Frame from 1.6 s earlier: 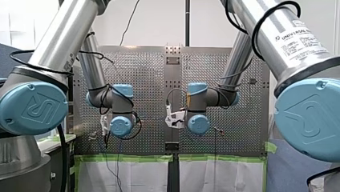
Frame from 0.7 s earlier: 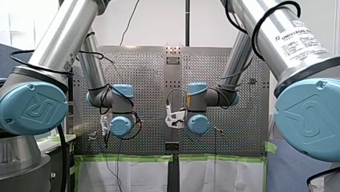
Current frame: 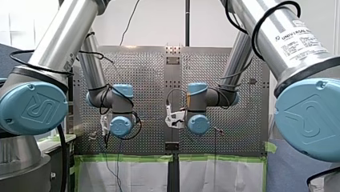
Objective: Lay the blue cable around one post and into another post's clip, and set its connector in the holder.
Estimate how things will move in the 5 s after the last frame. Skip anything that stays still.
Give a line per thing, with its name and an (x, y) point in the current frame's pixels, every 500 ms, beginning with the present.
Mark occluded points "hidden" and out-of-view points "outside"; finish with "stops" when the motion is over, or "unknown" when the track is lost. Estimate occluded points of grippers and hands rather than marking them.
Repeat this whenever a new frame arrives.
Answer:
blue cable with connector: (120, 143) (120, 143) (120, 143) (120, 143) (120, 143) (118, 145) (118, 146) (124, 138) (123, 130) (116, 123) (107, 116)
robot's left gripper: (134, 117) (134, 117) (134, 117) (134, 117) (134, 116) (133, 115) (134, 110) (139, 98) (137, 88) (128, 83) (113, 80)
robot's right gripper: (184, 114) (184, 114) (184, 114) (184, 114) (184, 114) (185, 129) (185, 130) (184, 116) (183, 98) (182, 89) (178, 80)

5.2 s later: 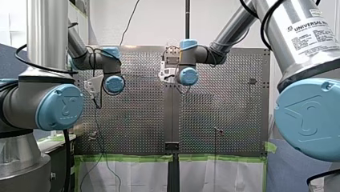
blue cable with connector: (104, 113) (101, 106) (100, 100) (98, 95) (97, 91) (96, 91) (96, 93) (97, 97) (99, 100) (101, 102) (103, 103)
robot's left gripper: (109, 77) (102, 63) (101, 59) (97, 48) (92, 39) (86, 46) (87, 49) (93, 58) (99, 63) (98, 66) (98, 68)
robot's right gripper: (176, 76) (172, 67) (169, 59) (167, 54) (165, 50) (165, 48) (161, 50) (159, 50) (160, 52) (164, 56) (169, 64)

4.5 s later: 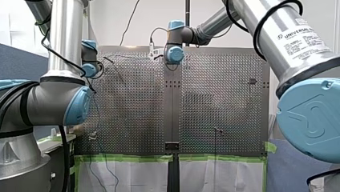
blue cable with connector: (101, 102) (103, 103) (105, 104) (105, 103) (105, 102) (108, 101) (113, 101) (119, 101) (125, 102) (133, 103) (138, 104)
robot's left gripper: (98, 66) (98, 68) (101, 68) (101, 68) (102, 73) (103, 73) stops
robot's right gripper: (164, 56) (169, 64) (176, 73) (180, 80) (189, 87) (203, 94) (217, 102) (226, 122) (237, 145) (249, 162) (256, 166)

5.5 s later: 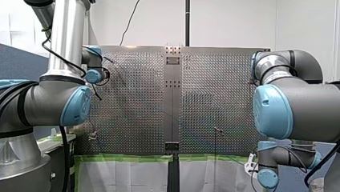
robot's left gripper: (106, 73) (112, 76) (115, 81) (113, 83) (108, 80) (101, 70) (96, 51) (102, 42) (104, 36) (104, 42) (104, 46)
robot's right gripper: (268, 173) (264, 166) (256, 159) (253, 159) (252, 159) (251, 159) stops

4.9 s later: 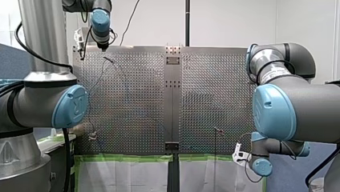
robot's left gripper: (103, 46) (104, 50) (101, 52) (98, 54) (98, 54) (101, 56) (118, 73) (134, 96) (145, 108) (157, 112) (164, 122)
robot's right gripper: (249, 159) (248, 159) (248, 159) (248, 159) (247, 159) (246, 159) (245, 159) (244, 160) (246, 157) (246, 146) (245, 146)

